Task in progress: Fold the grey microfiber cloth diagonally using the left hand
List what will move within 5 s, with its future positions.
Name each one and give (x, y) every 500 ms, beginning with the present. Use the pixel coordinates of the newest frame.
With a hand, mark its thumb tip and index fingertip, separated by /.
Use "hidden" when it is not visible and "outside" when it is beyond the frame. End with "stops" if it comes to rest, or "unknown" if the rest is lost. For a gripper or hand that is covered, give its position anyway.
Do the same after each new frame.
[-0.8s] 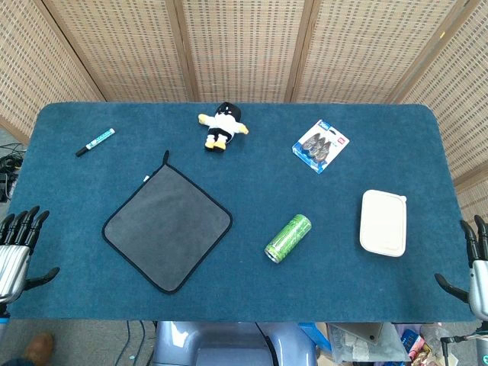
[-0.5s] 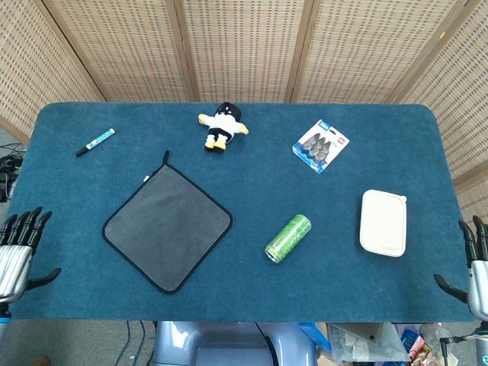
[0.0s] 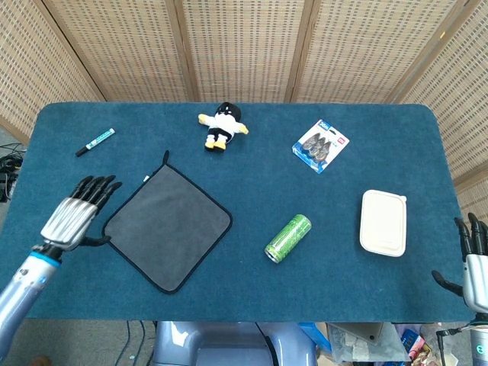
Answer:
grey and green microfiber cloth: (167, 227) (167, 227) (167, 227) (167, 227) (167, 227) (167, 227) (167, 227) (166, 228) (161, 230) (155, 234) (153, 238)
left robot hand: (111, 238)/(122, 183) (167, 207)/(180, 178) (196, 197)/(210, 180) (201, 199)/(212, 185) (200, 199)/(207, 190) (199, 199)/(204, 192) (199, 199)/(204, 192) (196, 201)/(200, 194) (175, 214)/(179, 207) (149, 233)/(152, 227) (141, 246)/(144, 240)
right robot hand: (433, 271)/(456, 218) (443, 269)/(468, 217) (450, 269)/(478, 218) (454, 269)/(483, 219) (455, 269)/(484, 219) (454, 269)/(483, 219) (453, 269)/(482, 219) (453, 269)/(482, 219) (451, 269)/(479, 219) stops

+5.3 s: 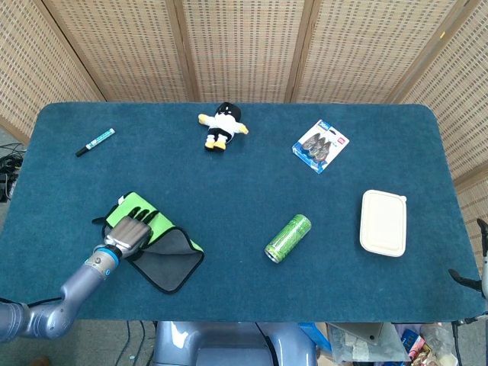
left robot hand: (140, 253)/(143, 247) (135, 260)/(139, 254) (135, 260)/(138, 254) (133, 262)/(140, 252) (137, 262)/(156, 234) (156, 257)/(179, 225) (167, 261)/(181, 243) (167, 259)/(173, 252) (161, 270)/(173, 256) (158, 287)/(184, 255) (159, 294)/(193, 255)

